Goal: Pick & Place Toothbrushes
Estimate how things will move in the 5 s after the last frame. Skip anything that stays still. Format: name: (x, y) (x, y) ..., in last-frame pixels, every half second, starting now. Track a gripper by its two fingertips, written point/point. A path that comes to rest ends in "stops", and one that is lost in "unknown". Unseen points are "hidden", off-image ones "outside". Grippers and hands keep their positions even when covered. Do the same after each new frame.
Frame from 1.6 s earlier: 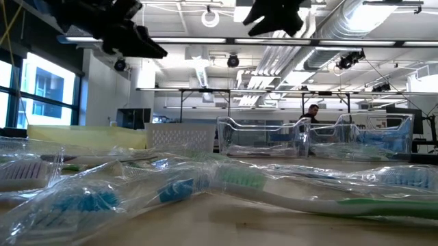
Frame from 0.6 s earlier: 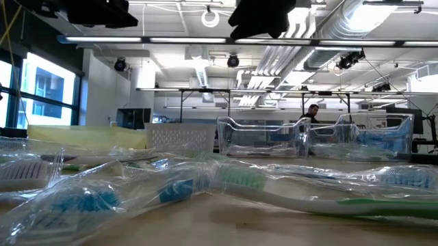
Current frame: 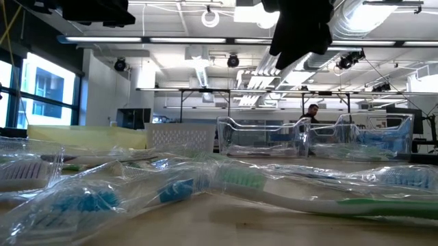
wrapped blue toothbrush: (348, 178) (348, 178) (348, 178) (348, 178) (350, 179) (353, 170) (330, 125) (307, 81) (282, 45) (254, 39) (229, 37)
robot's left gripper: (134, 22)/(119, 19) (137, 26)/(125, 24) (137, 27)/(124, 25) (137, 28)/(124, 26) (136, 29)/(123, 27) (136, 29)/(123, 27) (137, 27)/(125, 25) (146, 8)/(135, 6) outside (169, 27)/(171, 23) (181, 44)/(181, 39)
robot's right gripper: (276, 55)/(282, 68) (287, 42)/(298, 60) (304, 78)/(323, 97) (334, 156)/(358, 168) (336, 182)/(360, 188) (351, 186)/(353, 186) (338, 160)/(338, 160) (308, 70)/(308, 70) (283, 47)/(283, 47) (254, 41)/(254, 41) (234, 47)/(234, 47)

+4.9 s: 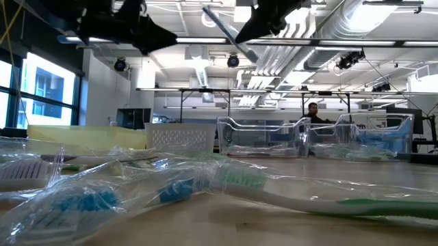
wrapped blue toothbrush: (231, 35) (224, 45) (217, 55) (215, 52) (214, 50) (209, 56) (204, 64) (194, 79) (185, 103) (188, 121) (188, 123)
robot's left gripper: (176, 42)/(177, 37) (191, 47)/(190, 39) (201, 39)/(200, 32) (205, 35)/(204, 26) (205, 35)/(205, 30) (205, 34)/(205, 32) (204, 37)/(204, 35) (190, 64)/(191, 62) (181, 96)/(182, 95) (185, 114)/(187, 112) (184, 112)/(186, 109)
robot's right gripper: (238, 42)/(238, 42) (229, 58)/(229, 58) (221, 57)/(221, 57) (220, 55)/(220, 55) (220, 55)/(220, 55) (219, 54)/(219, 55) (226, 60)/(229, 62) (248, 53)/(251, 56) stops

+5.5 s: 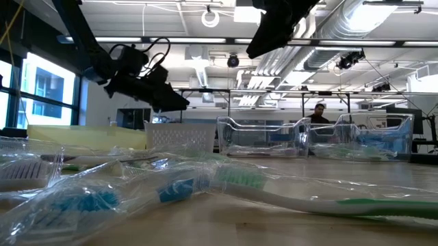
robot's left gripper: (186, 109)/(189, 104) (188, 101)/(190, 99) (188, 103)/(190, 98) (192, 99)/(194, 96) (193, 86)/(192, 83) (201, 60)/(196, 59) (196, 61)/(182, 58) (182, 58)/(163, 50) (182, 59)/(163, 51) (181, 61)/(162, 53) (191, 40)/(176, 26)
robot's right gripper: (248, 53)/(250, 57) (246, 51)/(248, 55) (244, 49)/(247, 54) (236, 36)/(239, 44) (260, 25)/(261, 35) (286, 38)/(285, 50) (298, 47)/(293, 59) (301, 26)/(293, 40) stops

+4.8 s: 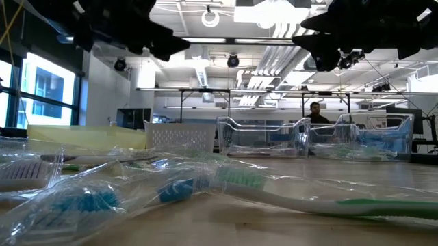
wrapped purple toothbrush: (118, 158) (118, 158) (118, 158) (118, 158) (118, 158) (118, 158) (118, 158) (122, 157) (133, 155) (144, 153) (165, 142)
robot's left gripper: (188, 46)/(171, 35) (191, 40)/(178, 23) (177, 58)/(171, 40) (170, 102)/(170, 89) (165, 133)/(172, 121) (157, 156)/(166, 147) (152, 171)/(160, 164) (150, 172)/(157, 166) (153, 171)/(156, 169) (174, 162)/(175, 162) (199, 148)/(200, 148)
robot's right gripper: (301, 25)/(293, 39) (302, 29)/(294, 43) (303, 35)/(295, 49) (304, 46)/(297, 59) (306, 52)/(299, 65) (309, 60)/(302, 73) (309, 61)/(302, 74) (309, 62)/(302, 74) (309, 62)/(302, 74) (312, 68)/(305, 81) (316, 66)/(308, 79)

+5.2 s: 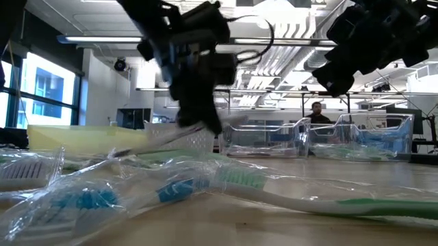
wrapped purple toothbrush: (181, 135) (231, 75) (242, 69) (250, 79) (248, 98) (248, 112) (253, 126) (256, 142) (257, 148) stops
robot's left gripper: (214, 134)/(214, 133) (251, 70)/(251, 69) (244, 63)/(244, 63) (263, 67)/(263, 67) (262, 78)/(262, 78) (269, 100)/(269, 100) (268, 110)/(269, 109) (267, 110)/(271, 107) (271, 110)/(274, 107) (271, 111)/(274, 109) (294, 96)/(296, 97)
robot's right gripper: (326, 58)/(314, 74) (344, 45)/(328, 64) (345, 23)/(326, 43) (353, 11)/(332, 33) (353, 12)/(332, 34) (354, 15)/(333, 37) (353, 18)/(332, 39) (350, 21)/(330, 42) (350, 21)/(330, 42) (333, 32)/(318, 50) (323, 38)/(311, 56)

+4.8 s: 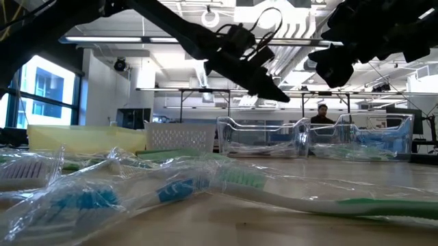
robot's left gripper: (285, 102)/(287, 102) (299, 73)/(300, 73) (285, 54)/(285, 55) (229, 39)/(226, 41) (222, 33)/(212, 27) (221, 33)/(211, 30) (188, 25)/(179, 24) (168, 17)/(156, 8) (168, 22)/(157, 12) (170, 20)/(158, 7) (119, 92)/(110, 76)
robot's right gripper: (323, 38)/(311, 56) (325, 35)/(312, 53) (337, 27)/(321, 47) (335, 21)/(317, 39) (330, 14)/(313, 31) (327, 15)/(311, 32) outside/(324, 11) (336, 0)/(320, 17) (323, 13)/(311, 29) (318, 22)/(308, 37) (319, 48)/(311, 60)

